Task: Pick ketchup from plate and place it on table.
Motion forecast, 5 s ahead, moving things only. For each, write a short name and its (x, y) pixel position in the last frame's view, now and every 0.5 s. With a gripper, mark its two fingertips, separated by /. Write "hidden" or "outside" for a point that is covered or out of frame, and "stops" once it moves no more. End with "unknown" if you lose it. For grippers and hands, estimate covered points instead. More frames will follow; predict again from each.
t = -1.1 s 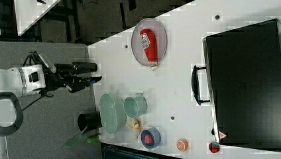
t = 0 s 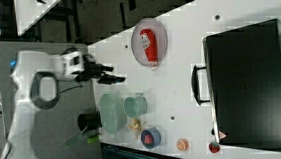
red ketchup bottle: (149, 47) (149, 47) (149, 47) (149, 46) (148, 45) (149, 44) (147, 43) (128, 47) (121, 59) (137, 76) (156, 87)
robot gripper: (125, 79)/(113, 69) (138, 72)/(130, 66) (150, 64)/(145, 63) (154, 57)/(148, 56) (158, 51)/(152, 50) (160, 47)/(153, 46) (156, 46)/(149, 46) (138, 51)/(130, 50) (132, 65)/(122, 62) (147, 83)/(138, 80) (161, 90)/(151, 88)

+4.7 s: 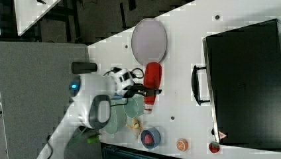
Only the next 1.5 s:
red ketchup bottle: (152, 85) (159, 89) (165, 92) (169, 94)
robot gripper: (162, 91)/(154, 90) (160, 90)/(150, 86) (158, 88)/(146, 83) (158, 87)/(144, 81)

